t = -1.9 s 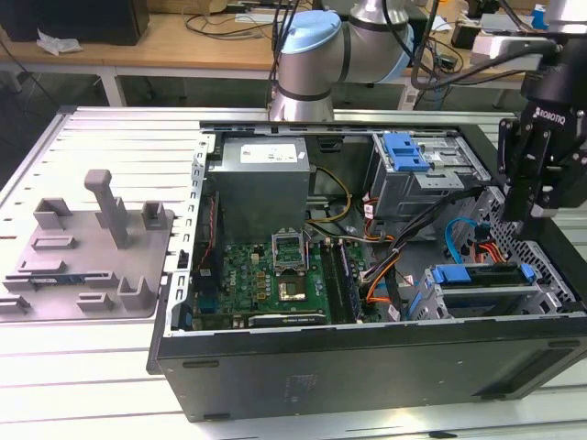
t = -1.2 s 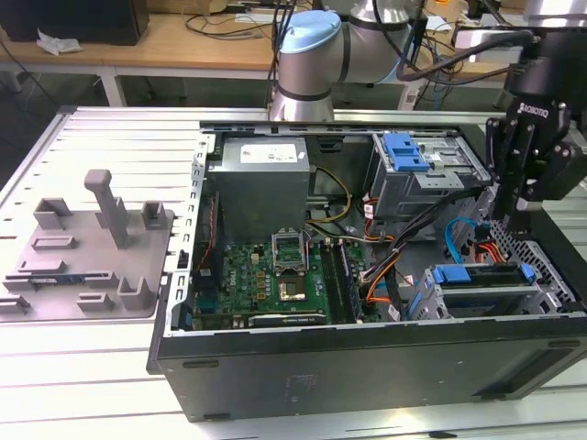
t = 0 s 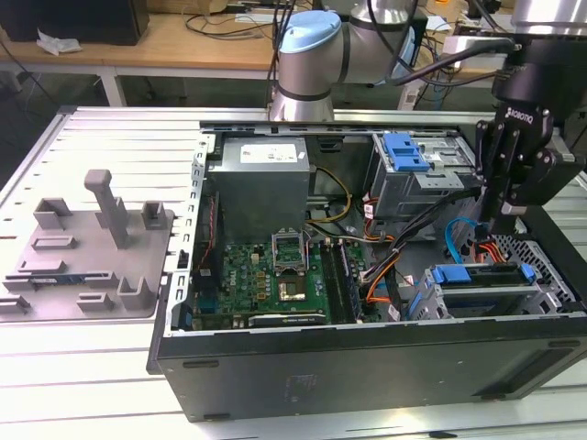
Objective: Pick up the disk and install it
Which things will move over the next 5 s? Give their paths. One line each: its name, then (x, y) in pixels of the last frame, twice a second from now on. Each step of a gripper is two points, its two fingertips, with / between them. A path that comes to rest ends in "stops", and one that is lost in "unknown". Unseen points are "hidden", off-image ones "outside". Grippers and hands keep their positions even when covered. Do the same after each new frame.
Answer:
gripper: (492, 219)/(503, 229) (489, 221)/(500, 232) (488, 223)/(499, 233) (487, 224)/(497, 235) (485, 224)/(495, 234) (483, 221)/(492, 232) (483, 222)/(493, 233) (483, 222)/(494, 234) (485, 225)/(492, 232) stops

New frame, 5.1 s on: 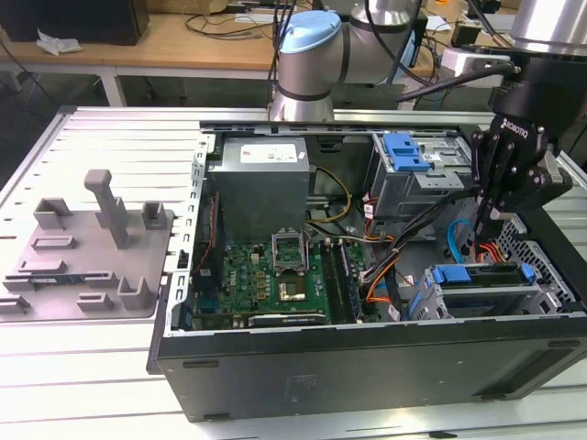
gripper: (487, 229)/(490, 232) (488, 231)/(490, 234) (491, 235)/(493, 238) (490, 238)/(492, 242) (492, 241)/(494, 245) (494, 245)/(496, 249) (494, 245)/(497, 249) (497, 248)/(500, 252) stops

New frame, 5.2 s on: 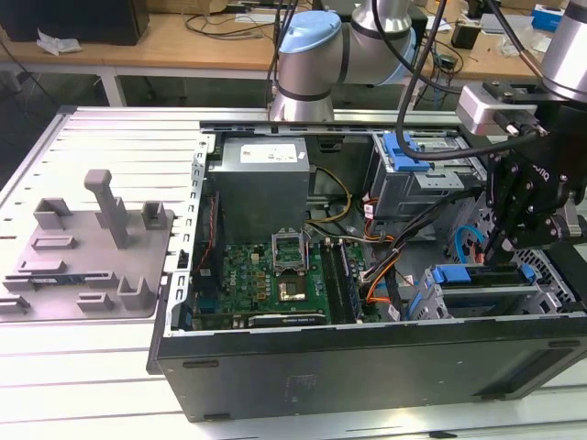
gripper: (498, 251)/(501, 255) (498, 252)/(500, 256) (497, 252)/(500, 256) (497, 253)/(499, 258) (496, 254)/(499, 258) (496, 255)/(498, 260) (495, 257)/(497, 261) (494, 258)/(497, 263) (492, 258)/(497, 266) (499, 242)/(508, 256) (507, 230)/(514, 240)

